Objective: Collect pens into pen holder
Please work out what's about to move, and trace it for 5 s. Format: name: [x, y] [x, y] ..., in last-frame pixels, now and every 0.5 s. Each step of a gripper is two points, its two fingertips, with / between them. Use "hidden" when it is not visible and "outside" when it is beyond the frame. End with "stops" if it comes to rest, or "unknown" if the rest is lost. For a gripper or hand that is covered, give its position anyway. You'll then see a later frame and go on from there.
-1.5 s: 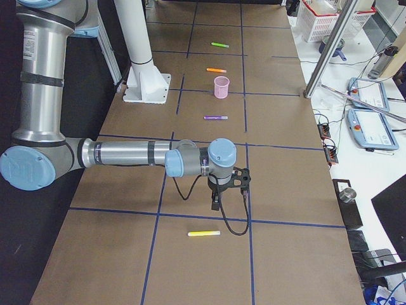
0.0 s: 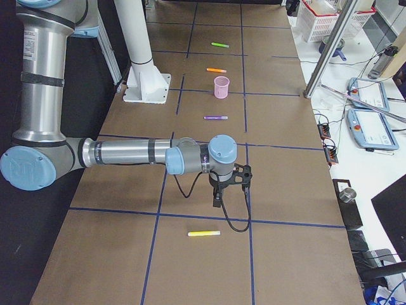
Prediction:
robot's left gripper: outside/[226, 2] [230, 13]/[227, 17] [227, 28]/[223, 33] [226, 37]/[221, 41] [223, 40]/[219, 44] [221, 43]/[217, 47] stops

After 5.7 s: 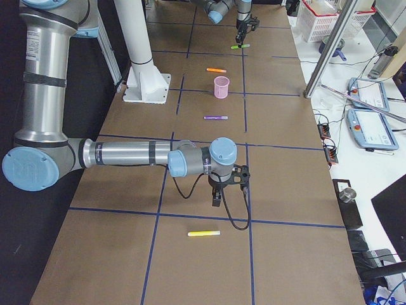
green pen: [240, 46] [251, 46] [246, 51] [240, 56] [234, 65] [228, 77] [222, 87] stops
robot's left gripper: [239, 47]/[238, 48] [250, 47]/[249, 48] [254, 49]/[253, 50] [245, 56]/[244, 57] [228, 63]/[227, 64] [225, 67]/[224, 69] [225, 69]/[223, 72] [231, 62]/[225, 70] [242, 55]/[237, 63] stops
robot's right gripper: [217, 182]/[216, 202] [218, 182]/[216, 202] [217, 182]/[216, 202] [217, 182]/[216, 203] [217, 183]/[215, 203] [217, 183]/[215, 204] [216, 184]/[214, 204] [216, 186]/[213, 207] [220, 199]/[219, 220] [220, 216]/[219, 235] [214, 220]/[213, 239]

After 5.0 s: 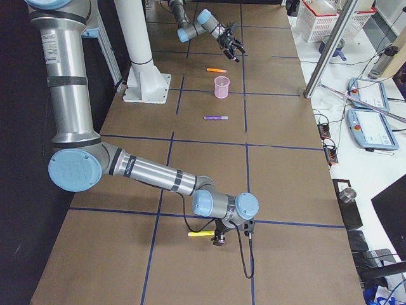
yellow pen: [204, 233] [204, 233] [205, 231] [208, 225] [211, 218] [219, 196] [231, 160] [243, 125] [240, 105] [234, 88] [228, 73]
robot's right gripper: [214, 220]/[213, 239] [209, 225]/[208, 239] [206, 228]/[205, 238] [206, 230]/[205, 234] [209, 223]/[209, 227] [227, 196]/[228, 200] [243, 162]/[245, 165] [247, 124]/[248, 127] [239, 92]/[239, 95] [232, 77]/[233, 80] [229, 71]/[229, 74]

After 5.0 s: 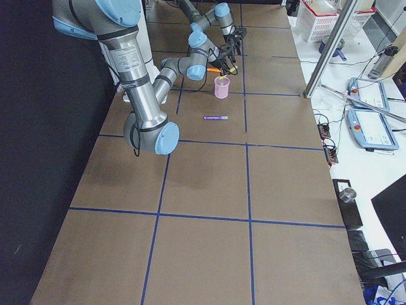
yellow pen: [228, 73] [226, 78] [224, 83] [222, 88] hidden hidden hidden hidden hidden hidden hidden
robot's left gripper: [238, 56]/[234, 63] [235, 58]/[230, 65] [233, 59]/[228, 65] [226, 61]/[221, 67] [224, 64]/[220, 71] [224, 66]/[221, 74] [223, 67]/[221, 73] stops
robot's right gripper: [229, 71]/[230, 74] [227, 70]/[228, 73] [228, 71]/[229, 74] [225, 62]/[226, 75] [225, 68]/[225, 82] [225, 77]/[224, 92] stops

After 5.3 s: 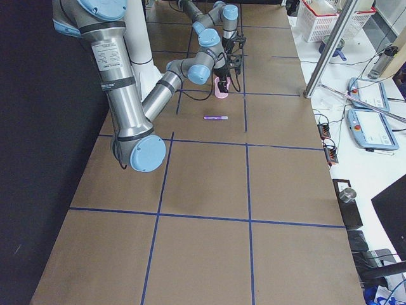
orange pen: [227, 62] [235, 60] [236, 61] hidden hidden hidden hidden hidden hidden hidden hidden
robot's left gripper: [227, 65]/[226, 66] [240, 59]/[239, 60] [238, 63]/[237, 64] [233, 66]/[233, 67] [230, 68]/[229, 69] [231, 64]/[229, 68] [237, 59]/[235, 62] [239, 45]/[237, 49] [238, 41]/[236, 45] stops
robot's right gripper: [229, 77]/[226, 92] [229, 79]/[226, 94] [229, 79]/[226, 94] [229, 81]/[226, 95] [229, 82]/[226, 96] [227, 88]/[224, 102] [222, 96]/[218, 109] [221, 103]/[219, 114] [222, 108]/[220, 118] [218, 113]/[217, 118] [217, 115]/[216, 119]

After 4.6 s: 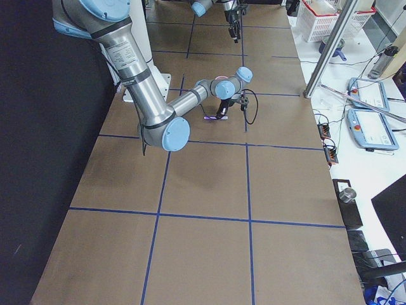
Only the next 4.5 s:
purple pen: [216, 118] [216, 118] [216, 116] [218, 106] [221, 85] [225, 78] [227, 73] [224, 81] [222, 87] [221, 88]
robot's right gripper: [217, 114]/[216, 118] [216, 115]/[216, 119] [216, 116]/[215, 118] [217, 106]/[217, 108] [221, 82]/[221, 84] [224, 73]/[224, 75] [229, 72]/[229, 74] [226, 73]/[227, 77] [225, 68]/[227, 77] [234, 78]/[235, 89]

